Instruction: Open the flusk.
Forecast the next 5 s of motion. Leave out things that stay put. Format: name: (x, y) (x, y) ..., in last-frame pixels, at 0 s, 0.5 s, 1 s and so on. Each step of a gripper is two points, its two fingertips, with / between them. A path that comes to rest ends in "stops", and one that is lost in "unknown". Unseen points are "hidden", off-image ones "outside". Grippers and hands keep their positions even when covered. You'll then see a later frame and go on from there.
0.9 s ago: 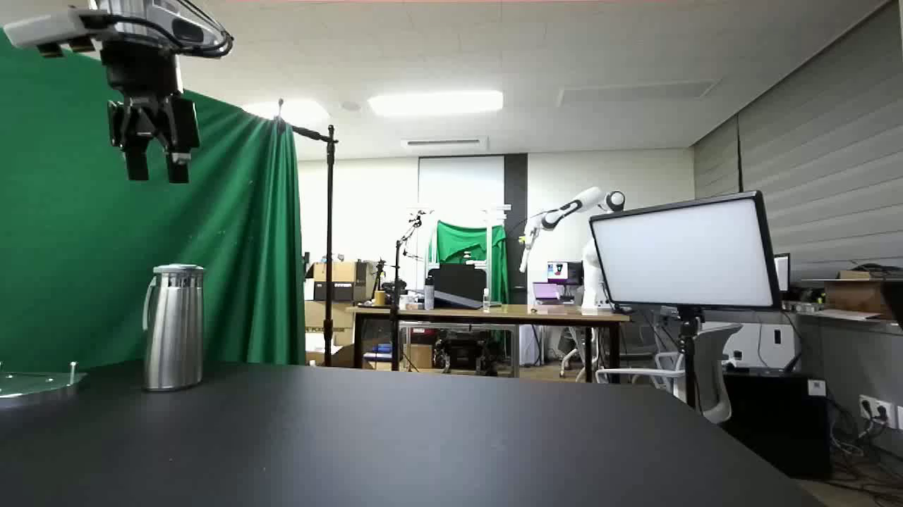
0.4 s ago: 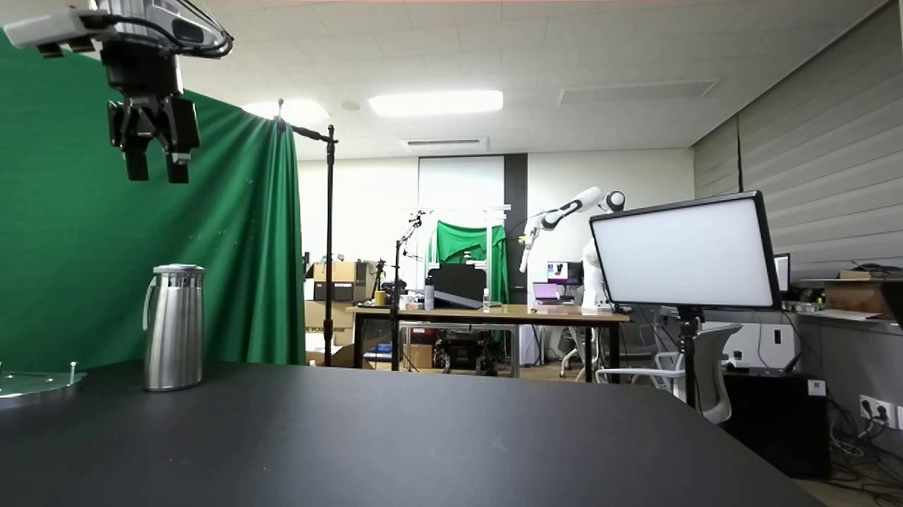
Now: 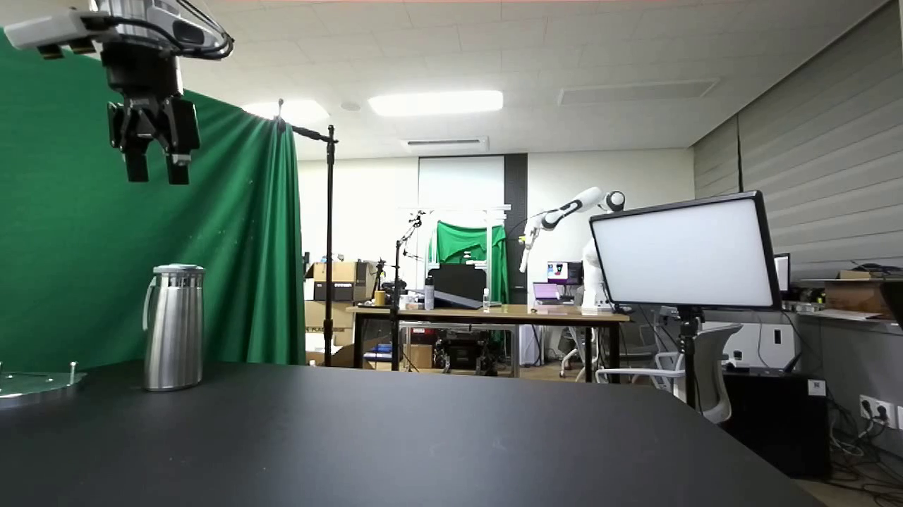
gripper: (179, 185)/(141, 182) (196, 211)/(157, 207) (208, 233)/(191, 231) (188, 243)/(187, 243) (191, 248)/(191, 248) (189, 250)/(189, 250) (177, 260)/(177, 260) (179, 263)/(179, 263) (182, 265)/(181, 265) (180, 264)/(180, 264) (198, 237)/(197, 237)

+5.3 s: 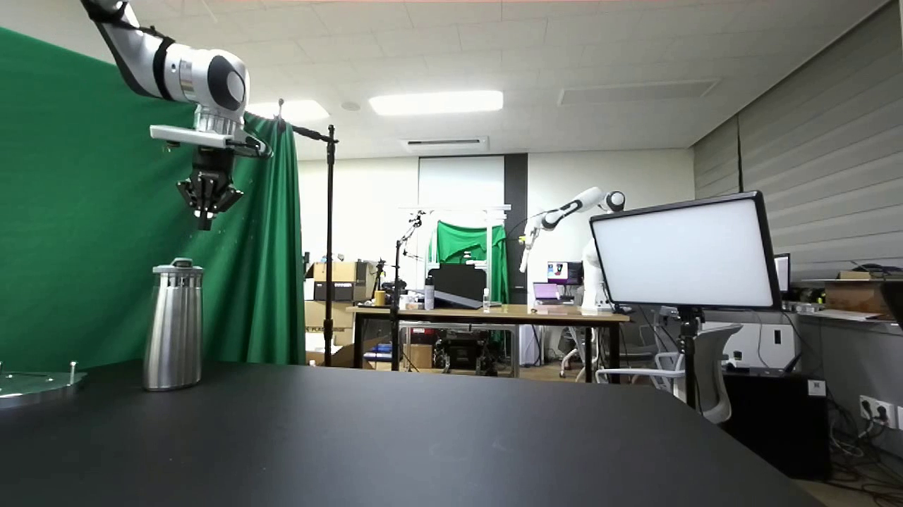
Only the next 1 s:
gripper: (205, 230)/(205, 230) (200, 239)/(179, 236) (196, 228)/(151, 223)

